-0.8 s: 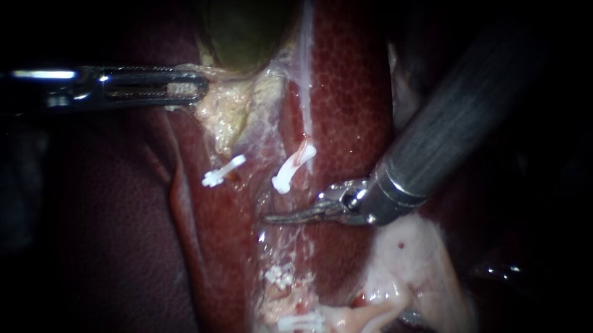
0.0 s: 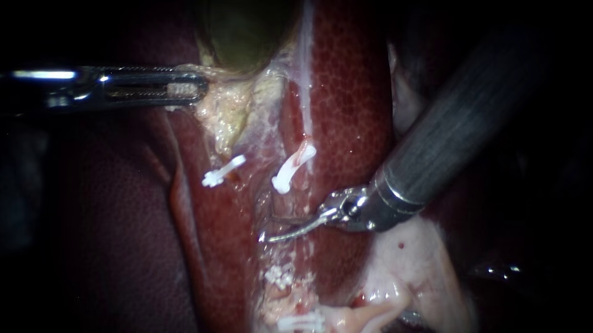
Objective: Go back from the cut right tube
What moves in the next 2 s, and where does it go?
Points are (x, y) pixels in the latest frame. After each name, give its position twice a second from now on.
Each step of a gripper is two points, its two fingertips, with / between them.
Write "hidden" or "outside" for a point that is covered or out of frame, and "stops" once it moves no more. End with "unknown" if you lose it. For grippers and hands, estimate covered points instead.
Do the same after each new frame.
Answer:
green gallbladder with pale neck: (243, 63) (243, 63) (243, 63) (247, 67) (252, 72)
white surgical clip: (223, 171) (223, 171) (223, 171) (243, 178) (269, 187)
left gripper (forceps): (208, 80)/(206, 94) (208, 80)/(206, 94) (208, 80)/(206, 94) (227, 99)/(225, 112) (252, 121)/(249, 135)
right gripper (scissors): (271, 218)/(268, 240) (297, 225)/(301, 254) (336, 194)/(344, 233) (347, 177)/(354, 221) (349, 166)/(356, 213)

